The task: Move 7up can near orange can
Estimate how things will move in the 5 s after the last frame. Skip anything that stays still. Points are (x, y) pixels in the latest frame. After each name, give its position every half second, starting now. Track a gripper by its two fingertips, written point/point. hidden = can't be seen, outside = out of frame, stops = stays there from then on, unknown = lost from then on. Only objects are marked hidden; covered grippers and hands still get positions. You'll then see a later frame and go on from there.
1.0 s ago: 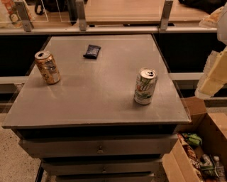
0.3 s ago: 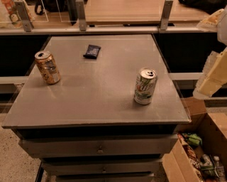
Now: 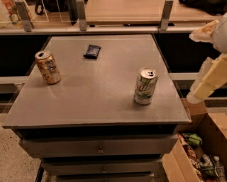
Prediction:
7up can: (145, 86) (145, 86) (145, 86) (145, 86) (145, 86) (145, 86) (145, 86) (145, 86) (145, 86) (143, 85) (138, 80)
robot gripper: (189, 100)/(190, 36) (179, 104)/(179, 48) (167, 108)/(169, 57) (155, 113)/(161, 66) (150, 114)/(159, 71) (148, 113)/(159, 72) (149, 111)/(161, 70) (144, 107)/(155, 70) (137, 104)/(146, 71) (132, 99)/(136, 73) (128, 93)/(128, 73)

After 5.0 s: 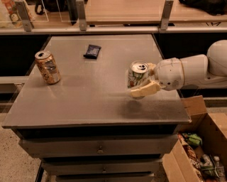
7up can: (138, 80) (127, 72) (112, 70) (95, 70) (78, 70) (71, 70) (64, 71) (63, 72) (64, 74) (68, 76) (70, 77)
robot gripper: (128, 93)/(128, 73) (117, 85)/(118, 64) (103, 82)/(103, 61) (86, 81)/(87, 61) (70, 80)/(71, 60) (62, 81)/(64, 61) (54, 81)/(57, 62) (54, 82)/(57, 63) (55, 83)/(58, 64) (59, 89)/(64, 61) (67, 90)/(72, 58)

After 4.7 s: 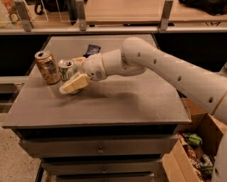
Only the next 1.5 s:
robot gripper: (61, 91)/(66, 60) (70, 90)/(75, 57) (78, 90)/(85, 54) (84, 89)/(91, 52)

